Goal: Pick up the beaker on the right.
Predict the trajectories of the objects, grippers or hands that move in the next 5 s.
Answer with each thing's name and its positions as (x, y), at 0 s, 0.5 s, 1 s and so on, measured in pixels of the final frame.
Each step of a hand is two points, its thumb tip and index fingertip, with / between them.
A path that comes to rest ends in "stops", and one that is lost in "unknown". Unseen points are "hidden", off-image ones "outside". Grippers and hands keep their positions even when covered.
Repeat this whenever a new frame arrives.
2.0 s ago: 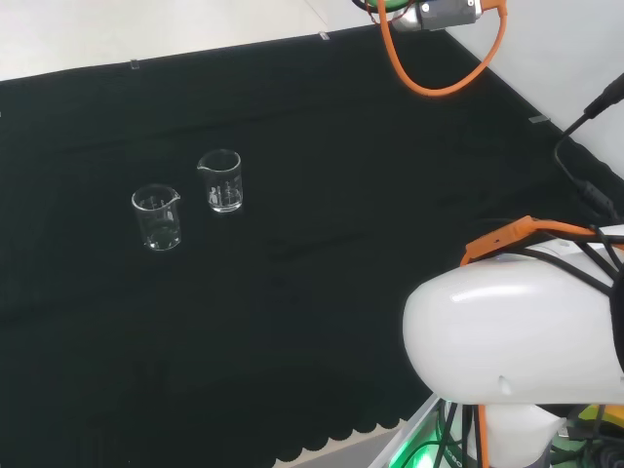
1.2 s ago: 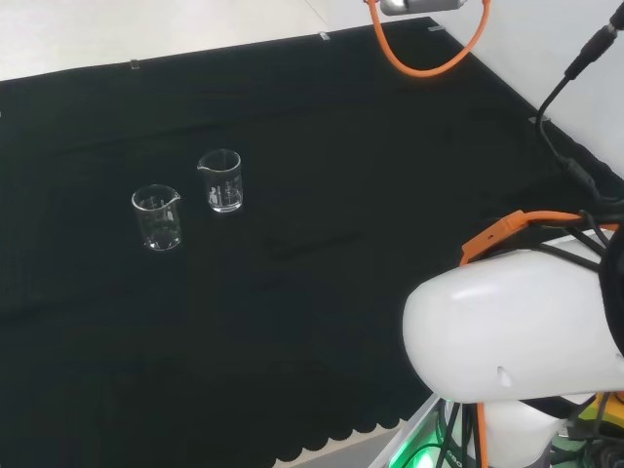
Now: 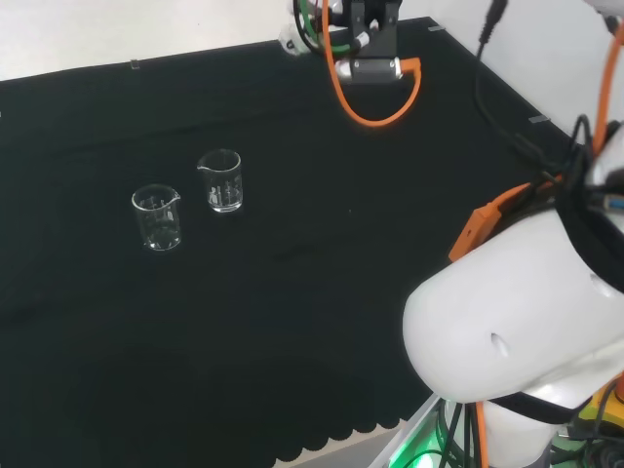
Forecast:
five-fingered robot hand: (285, 42)/(293, 9) (286, 72)/(297, 35) (280, 98)/(289, 60) (267, 121)/(272, 83) (255, 140)/(253, 100) (249, 151)/(243, 111) (247, 160)/(238, 117) (246, 174)/(237, 129) (243, 180)/(234, 136) (238, 181)/(230, 137) (233, 182)/(227, 138)

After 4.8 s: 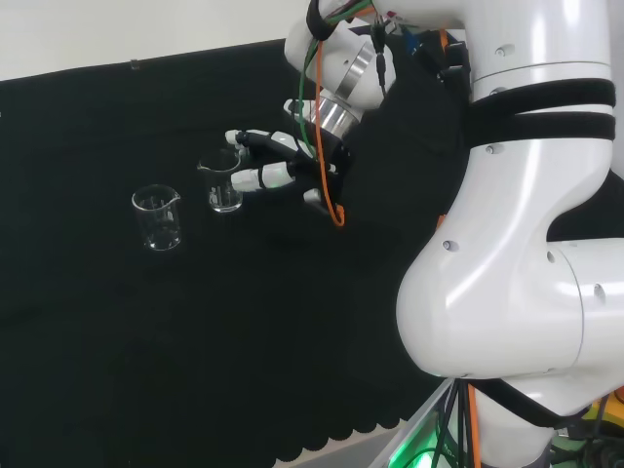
five-fingered robot hand: (234, 181)/(228, 137) (231, 182)/(225, 139) (227, 183)/(221, 141) (223, 185)/(217, 142) (220, 188)/(212, 146) (219, 188)/(211, 147) (217, 187)/(209, 147) (215, 187)/(207, 148) (212, 187)/(203, 150) (211, 184)/(203, 149) (213, 178)/(205, 148)

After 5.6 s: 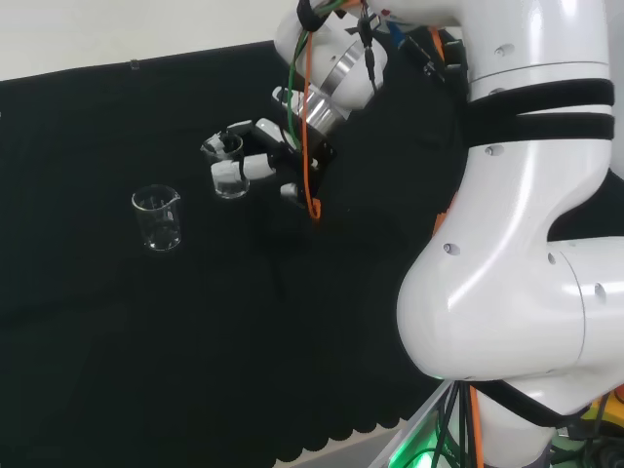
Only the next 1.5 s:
clear glass beaker: (226, 166) (234, 157) (237, 154) (236, 151)
five-fingered robot hand: (215, 172)/(208, 146) (221, 162)/(214, 136) (224, 160)/(216, 134) (223, 158)/(215, 131)

